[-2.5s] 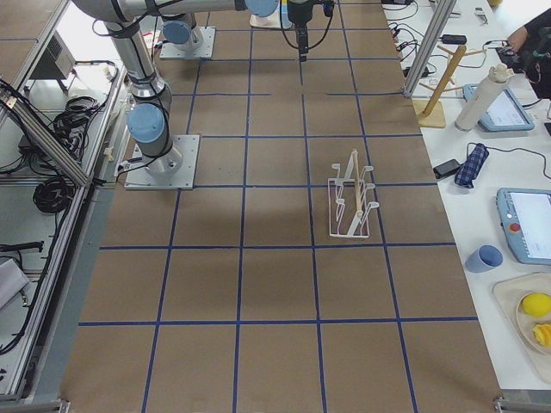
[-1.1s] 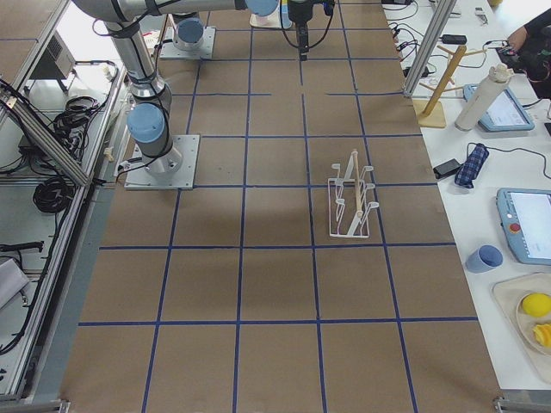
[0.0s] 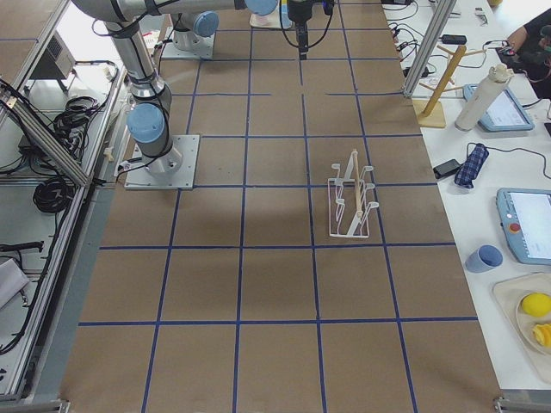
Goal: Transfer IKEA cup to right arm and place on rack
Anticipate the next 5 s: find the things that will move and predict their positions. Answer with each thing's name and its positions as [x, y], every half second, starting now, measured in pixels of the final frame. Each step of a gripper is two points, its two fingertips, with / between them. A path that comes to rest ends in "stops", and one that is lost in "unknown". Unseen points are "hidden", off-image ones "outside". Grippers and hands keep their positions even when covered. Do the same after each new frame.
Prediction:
robot's right gripper: [301, 43]/[303, 60] [301, 43]/[303, 60] [300, 43]/[303, 60] [300, 43]/[303, 60] [300, 43]/[303, 60] [300, 43]/[303, 60] [301, 43]/[303, 60] [301, 43]/[304, 60] [305, 42]/[306, 62] [305, 38]/[301, 64] [302, 26]/[292, 54]

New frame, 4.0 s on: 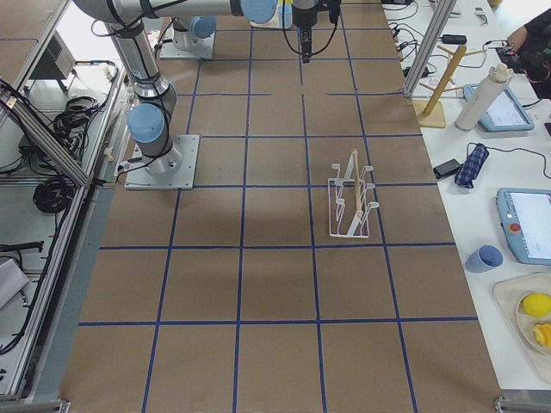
robot's left gripper: outside outside [291, 1]/[291, 0] [293, 18]/[293, 17] [297, 28]/[297, 28] [296, 29]/[296, 28] [296, 30]/[296, 30] [293, 30]/[293, 30] stops
robot's right gripper: [305, 42]/[306, 62] [305, 38]/[301, 64] [302, 25]/[291, 53] [301, 18]/[287, 45] [293, 15]/[273, 37] [303, 27]/[280, 43] [312, 30]/[288, 44] [311, 29]/[286, 42] [307, 20]/[284, 34] [305, 18]/[281, 33] [303, 19]/[282, 32]

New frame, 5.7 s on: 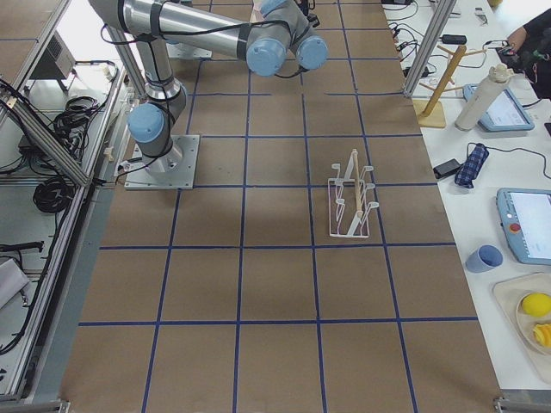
light blue cup: hidden hidden hidden [306, 99] [317, 127] [327, 150] [331, 157] [335, 163] [336, 167] [336, 172] [336, 174]
robot's left gripper: [292, 38]/[291, 24] [294, 37]/[296, 13] [294, 39]/[295, 22] [296, 31]/[293, 29] [302, 3]/[302, 10] outside outside stops
robot's right gripper: [300, 21]/[284, 31] [304, 25]/[288, 37] [304, 48]/[290, 61] [315, 89]/[306, 103] [329, 122]/[326, 135] [332, 143]/[330, 157] [338, 148]/[336, 162] [342, 149]/[340, 163] [343, 152]/[341, 167] [346, 152]/[345, 168] [347, 132]/[346, 153]

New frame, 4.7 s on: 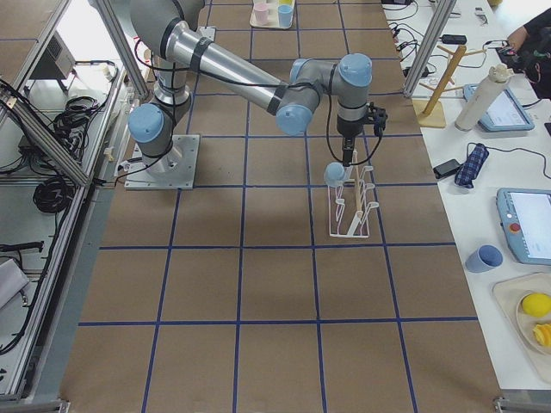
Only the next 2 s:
robot's right gripper: [348, 145]/[346, 166] [339, 112]/[339, 132] [315, 67]/[320, 84] [297, 52]/[301, 68] [294, 50]/[299, 67]

